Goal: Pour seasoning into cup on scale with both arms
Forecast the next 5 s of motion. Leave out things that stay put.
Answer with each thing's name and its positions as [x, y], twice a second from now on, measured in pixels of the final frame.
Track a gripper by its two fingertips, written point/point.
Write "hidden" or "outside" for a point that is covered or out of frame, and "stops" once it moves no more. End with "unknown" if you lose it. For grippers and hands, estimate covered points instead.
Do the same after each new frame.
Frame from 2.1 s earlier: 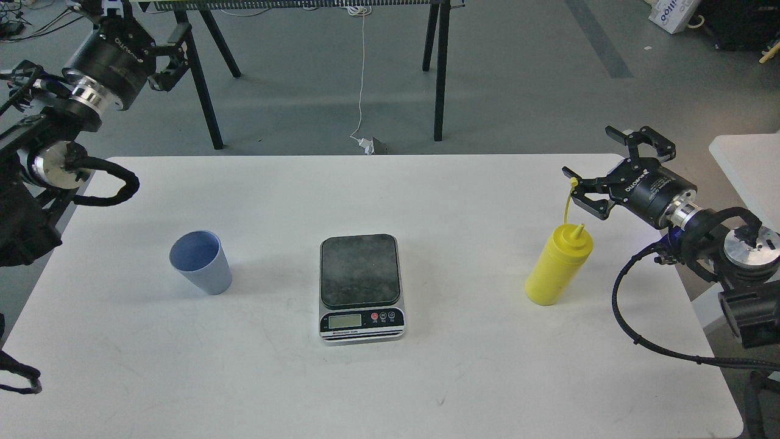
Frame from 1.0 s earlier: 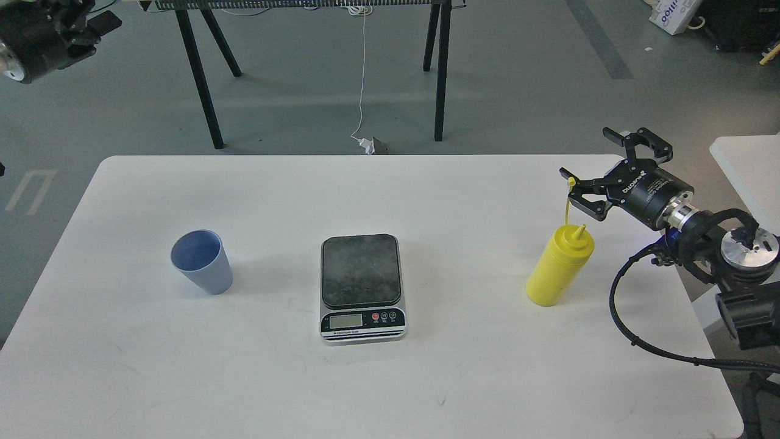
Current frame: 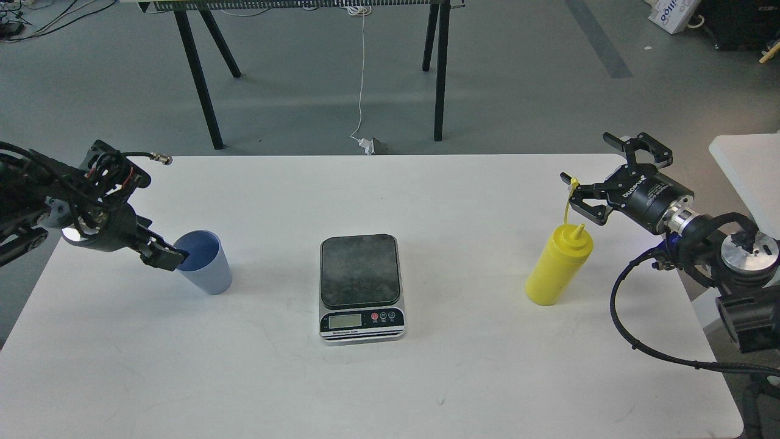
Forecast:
blue plastic cup: [202, 262] [202, 262] [202, 262] [204, 249] [255, 219] [338, 205] [342, 242] [351, 245] stops
robot's left gripper: [185, 257]/[152, 227] [204, 253]/[173, 225] [195, 248]/[185, 240] [190, 248]/[187, 245] [219, 179]/[216, 177] [330, 205]/[327, 203] [333, 229]/[329, 227] [343, 242]/[316, 220] [323, 153]/[288, 145] [236, 34]/[221, 73] [228, 58]/[221, 100]
robot's right gripper: [605, 134]/[565, 170] [607, 135]/[567, 171] [608, 142]/[568, 177] [609, 146]/[569, 181] [608, 146]/[569, 181] [610, 145]/[571, 180] [609, 145]/[570, 180] [610, 145]/[570, 180] [638, 123]/[596, 160] [777, 30]/[708, 65] [744, 223]/[694, 234]

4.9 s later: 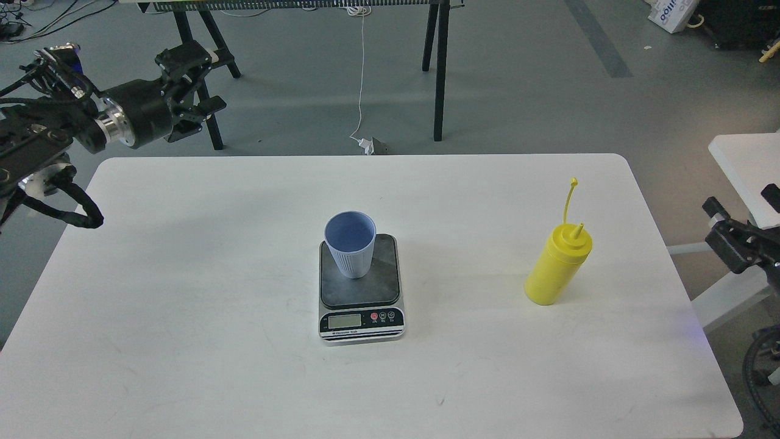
yellow squeeze bottle: [559, 262] [559, 262] [559, 262] [559, 262] [559, 262] [531, 197] [493, 133] [420, 148] [407, 156] [412, 154] [428, 113]
robot's left gripper: [227, 56]/[220, 99] [232, 64]/[225, 106] [226, 77]/[220, 118] [224, 85]/[218, 125] [221, 89]/[215, 130] [221, 89]/[215, 130] [215, 78]/[212, 121] [200, 72]/[199, 116] [200, 76]/[199, 119] [200, 80]/[199, 123] [201, 83]/[199, 126]
robot's right gripper: [763, 195]/[710, 206] [678, 273]/[635, 295] [608, 273]/[569, 296] [584, 261]/[546, 285] [566, 242]/[530, 265] [512, 236]/[510, 238] [471, 106]/[471, 107] [396, 136]/[397, 137] [392, 148]/[392, 149] [397, 147]/[398, 148] [416, 103]/[416, 104]

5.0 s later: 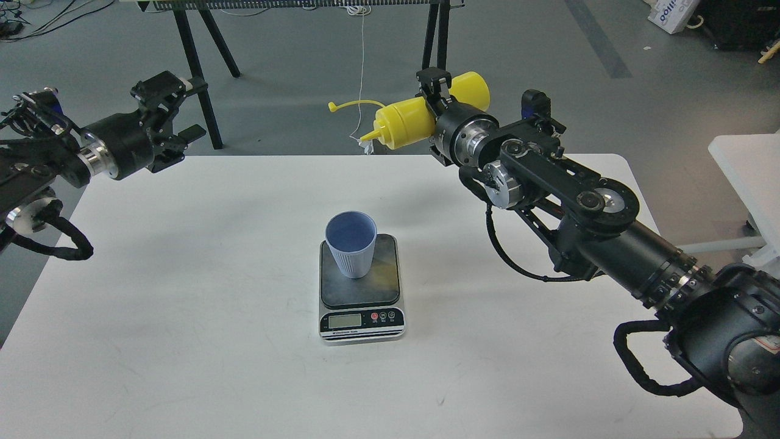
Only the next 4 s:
yellow squeeze bottle: [429, 111] [523, 79] [580, 204] [558, 246] [535, 258] [544, 264] [566, 270] stops
robot's right gripper: [417, 99]/[418, 101] [536, 77]/[534, 79] [563, 197]/[559, 200] [548, 227]/[538, 235] [530, 234]/[507, 255] [541, 242]/[513, 266] [576, 258]/[541, 287] [594, 275]/[558, 305] [661, 248]/[620, 281]

